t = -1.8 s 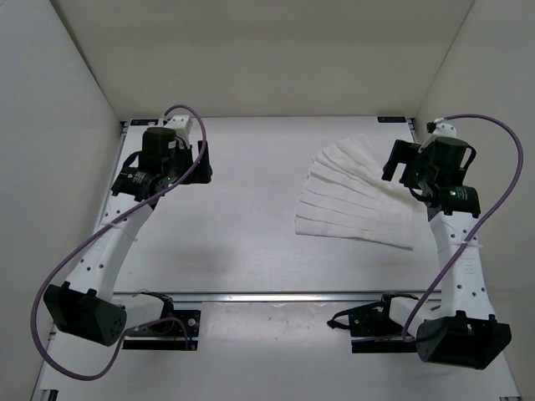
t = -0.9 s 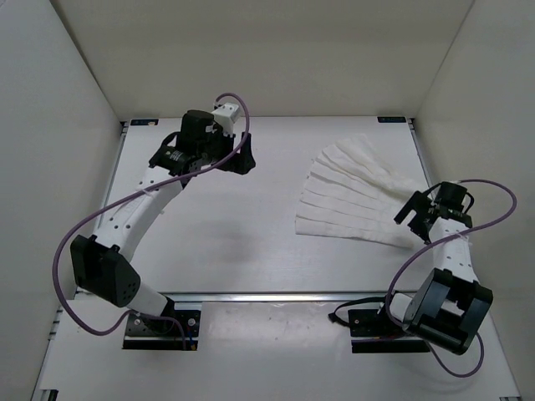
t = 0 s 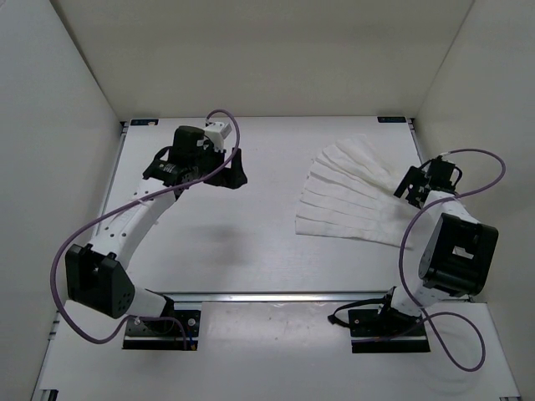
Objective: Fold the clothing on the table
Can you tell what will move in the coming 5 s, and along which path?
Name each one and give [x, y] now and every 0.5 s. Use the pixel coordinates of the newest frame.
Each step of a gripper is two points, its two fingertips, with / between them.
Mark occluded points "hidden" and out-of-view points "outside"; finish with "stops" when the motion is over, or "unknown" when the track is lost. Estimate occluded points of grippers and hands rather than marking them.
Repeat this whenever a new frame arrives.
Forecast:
white pleated skirt: [358, 195] [365, 186] [378, 156] [340, 135] [293, 167] [293, 167] [293, 167] [293, 167] [293, 168] [292, 169] [284, 171]
robot's left gripper: [224, 172]/[249, 178] [221, 176]/[246, 180] [217, 173]/[242, 176] [198, 167]/[225, 168] [213, 177]/[238, 177] [184, 182]/[211, 175] [185, 192]/[212, 185] [184, 192]/[212, 186] [184, 193]/[212, 188] [215, 213]/[233, 207] [233, 214]/[245, 205]
robot's right gripper: [401, 195]/[423, 206] [408, 180]/[408, 180] [413, 102]/[413, 102] [291, 186]/[312, 178] [340, 152]/[369, 152] [265, 169]/[288, 157] [244, 173]/[266, 163] [243, 171]/[262, 162] [254, 173]/[256, 172] [261, 162]/[261, 162] [286, 155]/[286, 155]

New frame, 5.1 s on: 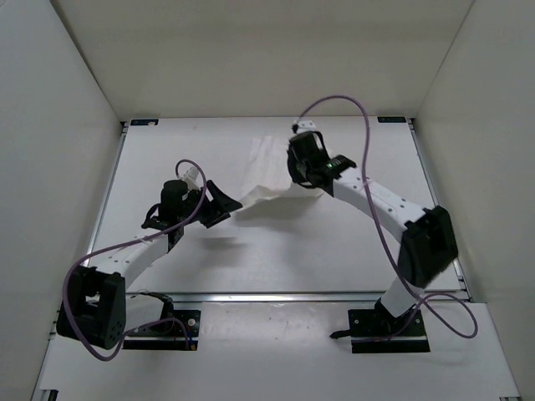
white pleated skirt: [283, 171] [304, 210] [302, 208] [300, 205] [299, 204] [297, 204] [293, 204] [290, 205] stops
robot's left gripper: [230, 214]/[242, 203] [238, 225]/[252, 215] [245, 249]/[259, 239] [244, 252]/[258, 241] [252, 249]/[259, 244] [241, 235]/[241, 235] [239, 231]/[239, 231] [238, 234]/[238, 234] [237, 236]/[237, 236] stops
robot's right gripper: [298, 172]/[298, 172] [318, 225]/[318, 225] [300, 213]/[300, 213] [298, 213]/[298, 213] [298, 213]/[298, 213] [309, 204]/[309, 204] [301, 230]/[325, 234] [305, 226]/[325, 237] [292, 219]/[313, 229] [281, 217]/[302, 225] [293, 224]/[293, 224]

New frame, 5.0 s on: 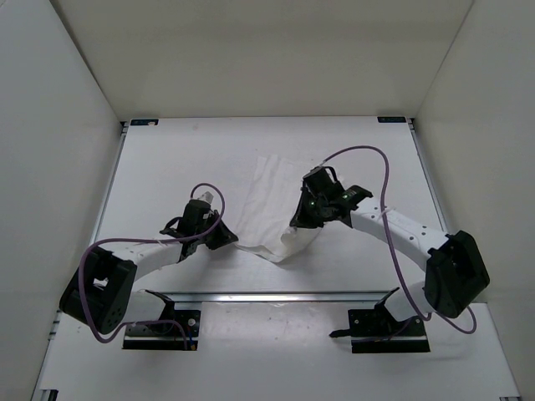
white pleated skirt: [288, 205] [288, 187] [284, 195] [280, 203] [276, 198] [273, 192] [270, 187] [268, 183] [267, 180] stops
robot's left gripper: [236, 238]/[236, 238] [238, 184]/[238, 184] [225, 116]/[225, 116] [228, 213]/[228, 213] [224, 215]/[224, 215] [221, 184]/[221, 184] [226, 181]/[226, 181] [213, 177]/[226, 167] [201, 170]/[223, 160] [192, 206]/[214, 198] [196, 200]/[220, 193]
robot's right gripper: [293, 224]/[293, 224] [330, 197]/[331, 197] [334, 94]/[334, 94] [334, 226]/[334, 226] [330, 219]/[331, 219] [331, 184]/[331, 184] [325, 176]/[325, 176] [311, 157]/[331, 164] [310, 167]/[330, 168] [320, 194]/[339, 195] [319, 176]/[340, 180]

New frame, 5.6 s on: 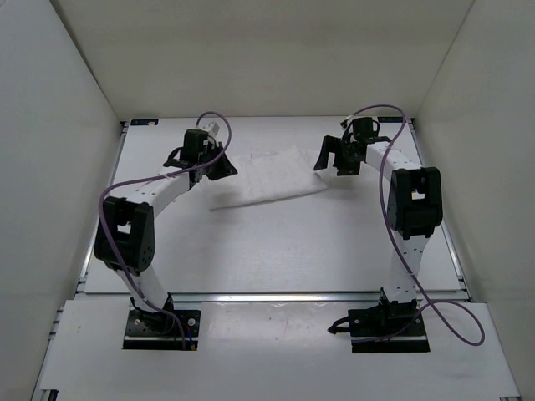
white pleated skirt: [266, 177] [266, 177] [266, 177] [267, 178] [270, 182] [272, 190] [273, 199] [271, 202] [266, 202] stops
robot's left gripper: [236, 171]/[236, 171] [241, 173]/[241, 173] [236, 180]/[236, 180] [235, 188]/[235, 188] [247, 194]/[247, 194] [267, 202]/[267, 202] [266, 203]/[266, 203] [238, 181]/[238, 181] [243, 218]/[243, 218] [242, 217]/[242, 217] [231, 195]/[234, 192]
robot's right gripper: [315, 170]/[335, 174] [310, 171]/[330, 176] [311, 173]/[326, 175] [314, 180]/[314, 180] [307, 163]/[307, 163] [267, 172]/[267, 172] [266, 209]/[266, 209] [267, 196]/[267, 196] [248, 203]/[248, 203] [239, 189]/[257, 187] [283, 205]/[283, 205]

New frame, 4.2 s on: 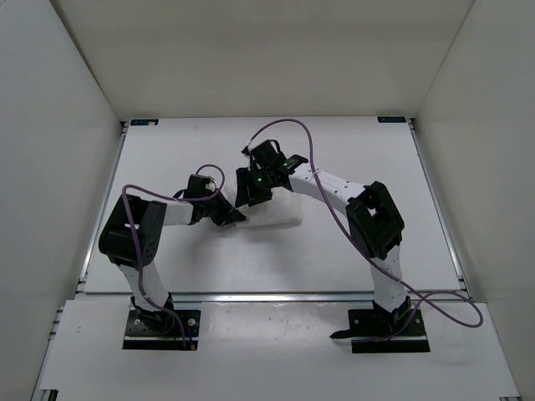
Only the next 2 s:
robot's left gripper: [243, 218]/[243, 218] [237, 215]/[237, 215] [247, 180]/[250, 178] [248, 221]/[248, 221] [234, 211]/[237, 208]
robot's right gripper: [238, 206]/[247, 204] [276, 174]/[278, 174] [277, 211]/[277, 211] [272, 212]/[272, 212] [277, 199]/[285, 199]

